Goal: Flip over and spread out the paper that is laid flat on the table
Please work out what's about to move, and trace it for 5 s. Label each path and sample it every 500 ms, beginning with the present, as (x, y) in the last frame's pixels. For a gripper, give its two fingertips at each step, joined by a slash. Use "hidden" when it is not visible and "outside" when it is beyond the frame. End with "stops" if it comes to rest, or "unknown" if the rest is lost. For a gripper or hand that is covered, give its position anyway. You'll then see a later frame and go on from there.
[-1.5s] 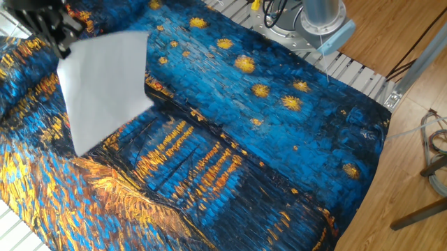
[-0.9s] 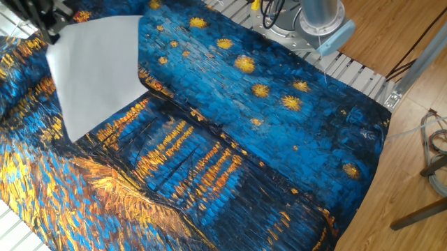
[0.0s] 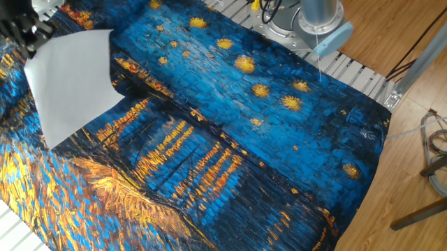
white sheet of paper: (72, 83) (77, 88) (82, 93) (73, 85) (65, 81) (68, 96) (78, 109) (97, 115) (109, 119) (118, 123) (123, 129)
gripper: (31, 51)/(30, 51) (58, 74)/(58, 74) (60, 72)/(59, 71) (30, 50)/(29, 49) (11, 39)/(11, 39) (28, 59)/(28, 59) (75, 92)/(74, 92) (99, 103)/(99, 103) (113, 106)/(113, 106) (126, 117)/(126, 116) (134, 126)/(134, 125)

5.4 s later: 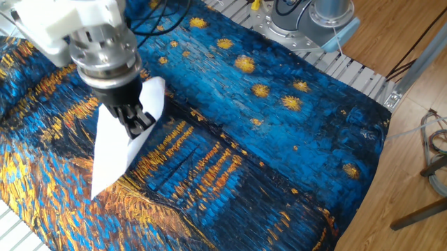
white sheet of paper: (126, 135) (125, 142) (125, 145) (125, 147) (127, 147) (129, 149) (129, 157) stops
gripper: (134, 133)/(134, 133) (135, 142)/(134, 142) (133, 146)/(132, 146) (138, 152)/(129, 145) (147, 156)/(129, 144) (151, 156)/(128, 143) (149, 155)/(125, 142) (134, 144)/(126, 140) (114, 127)/(114, 127) (91, 119)/(90, 119) (67, 117)/(67, 117)

